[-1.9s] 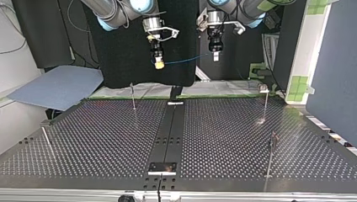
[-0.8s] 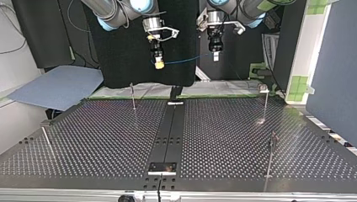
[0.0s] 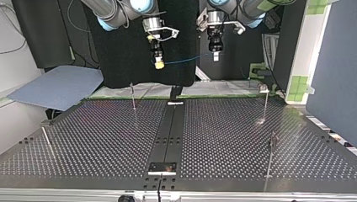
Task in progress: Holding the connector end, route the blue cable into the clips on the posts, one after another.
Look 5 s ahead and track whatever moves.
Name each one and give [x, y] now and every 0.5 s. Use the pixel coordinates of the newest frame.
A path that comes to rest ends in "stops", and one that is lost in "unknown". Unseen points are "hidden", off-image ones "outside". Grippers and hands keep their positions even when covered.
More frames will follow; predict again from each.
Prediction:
robot's left gripper: [215, 58] [215, 58] [215, 58] [215, 58] [215, 58] [215, 58] [215, 55] [214, 51] [214, 50] [215, 52] [219, 55]

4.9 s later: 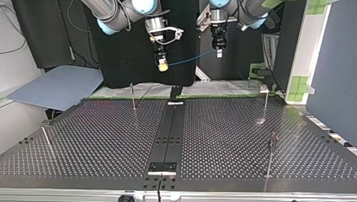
blue cable: [202, 55] [205, 59] [210, 67] [214, 72] [218, 76] [223, 84] [232, 92] [241, 99] [251, 104] [258, 106] [260, 109]
robot's left gripper: [218, 55] [221, 61] [225, 72] [230, 77] [236, 82] [244, 92] [253, 99] [259, 106] [273, 112] [283, 117] [279, 121]
robot's right gripper: [164, 66] [166, 73] [168, 78] [173, 77] [172, 80] [178, 90] [184, 101] [197, 109] [197, 110] [200, 108] [210, 112]

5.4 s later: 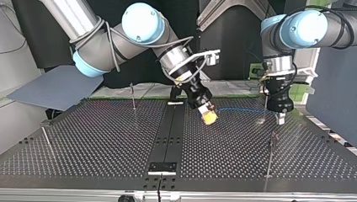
blue cable: [261, 111] [264, 115] [266, 118] [267, 120] [269, 122] [270, 122] [269, 123] [270, 126] [269, 128] [269, 129] [268, 130]
robot's left gripper: [280, 121] [285, 129] [289, 131] [293, 132] [299, 135] [299, 136] [295, 138] [293, 140] [297, 144] stops
robot's right gripper: [211, 114] [210, 120] [213, 119] [213, 119] [211, 121] [210, 121] [211, 125] [212, 125] [212, 126] [208, 128] [205, 128]

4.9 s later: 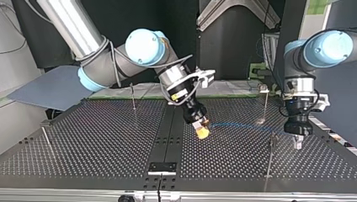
blue cable: [268, 130] [267, 132] [264, 133] [261, 136] [261, 138] [261, 137] [260, 136] [259, 133] stops
robot's left gripper: [297, 145] [298, 155] [288, 154] [287, 152] [289, 153] [295, 153] [292, 150] [286, 140] [272, 123] [278, 115] [278, 113]
robot's right gripper: [204, 129] [204, 129] [200, 131] [195, 133] [190, 136] [190, 136] [189, 136] [190, 136] [189, 136] [188, 136] [185, 136]

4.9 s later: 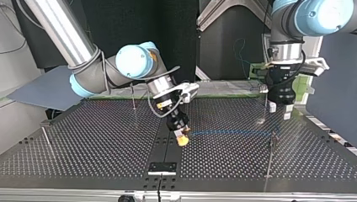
robot's left gripper: [279, 112] [269, 112] [272, 115] [277, 121] [279, 126] [280, 126] [280, 125] [271, 125] [260, 123] [255, 128] [250, 131]

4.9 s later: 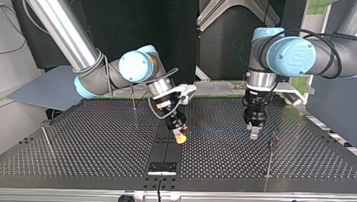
robot's left gripper: [251, 131] [248, 135] [249, 139] [245, 137] [247, 138] [247, 140] [247, 141] [234, 136] [221, 128] [206, 118] [202, 107]
robot's right gripper: [183, 134] [183, 134] [184, 133] [184, 133] [184, 133] [184, 133] [184, 132] [184, 129] [179, 121] [173, 111] [168, 106]

